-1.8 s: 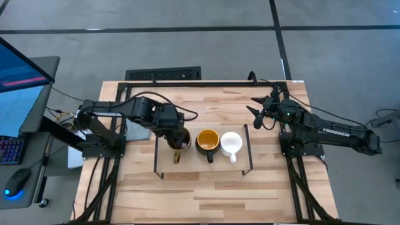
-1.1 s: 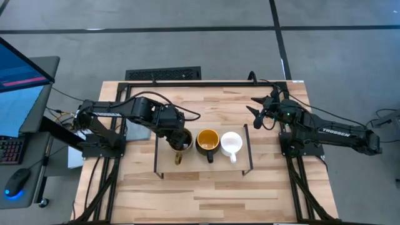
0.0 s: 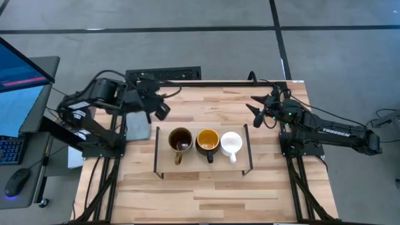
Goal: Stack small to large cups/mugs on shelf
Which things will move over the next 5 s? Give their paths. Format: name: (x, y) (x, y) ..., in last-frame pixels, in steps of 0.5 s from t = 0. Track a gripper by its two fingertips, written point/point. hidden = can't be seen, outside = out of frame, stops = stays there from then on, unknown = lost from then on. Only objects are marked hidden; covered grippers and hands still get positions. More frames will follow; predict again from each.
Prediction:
robot's left gripper: (161, 90)/(166, 96) (149, 83)/(154, 89) (144, 83)/(148, 88) (148, 88)/(152, 93) (145, 88)/(149, 92) (140, 89)/(144, 93) (134, 93)/(138, 97) (138, 95)/(142, 99) stops
robot's right gripper: (246, 104)/(251, 97) (249, 95)/(254, 87) (257, 81)/(264, 76) (255, 84)/(261, 78) (257, 84)/(264, 78) (256, 85)/(263, 79) (253, 91)/(258, 83) (252, 96)/(257, 88) (254, 100)/(258, 92) (254, 101)/(258, 93) (252, 103)/(256, 96)

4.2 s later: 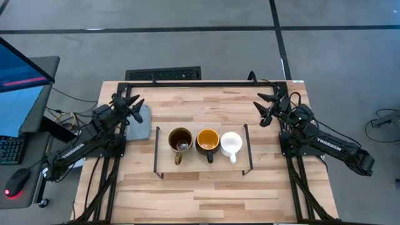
robot's right gripper: (254, 101)/(258, 93) (254, 101)/(258, 93) (253, 103)/(257, 95) (254, 105)/(258, 96) (256, 108)/(260, 100) (256, 109)/(259, 100) (254, 111)/(257, 103) stops

